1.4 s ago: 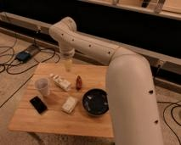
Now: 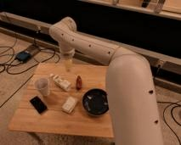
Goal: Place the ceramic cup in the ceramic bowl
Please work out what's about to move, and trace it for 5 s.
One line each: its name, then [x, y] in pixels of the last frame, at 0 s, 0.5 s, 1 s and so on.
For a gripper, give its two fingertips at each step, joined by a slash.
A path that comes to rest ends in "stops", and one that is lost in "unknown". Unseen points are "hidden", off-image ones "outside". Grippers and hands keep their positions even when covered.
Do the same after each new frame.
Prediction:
robot's right gripper: [72, 58]/[71, 74] [72, 58]/[71, 74] [69, 58]/[69, 75] [56, 66]/[59, 83] [49, 78]/[54, 96] [45, 84]/[50, 101] [43, 86]/[48, 103] [42, 86]/[48, 102] [43, 88]/[49, 103] [45, 92]/[49, 100] [46, 93]/[46, 94]

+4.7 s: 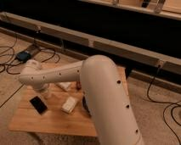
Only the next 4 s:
translucent white cup: [44, 89] [43, 86] [51, 79] [63, 82] [75, 86] [88, 89] [90, 92] [92, 95] [94, 97]
robot's right gripper: [46, 93]/[48, 98] [45, 91]/[46, 92] [53, 84]/[53, 85] [67, 81]/[67, 82] [77, 86]/[77, 87] [88, 93]/[88, 94] [95, 95]/[92, 102] [96, 92]/[90, 110] [97, 91]/[91, 110]

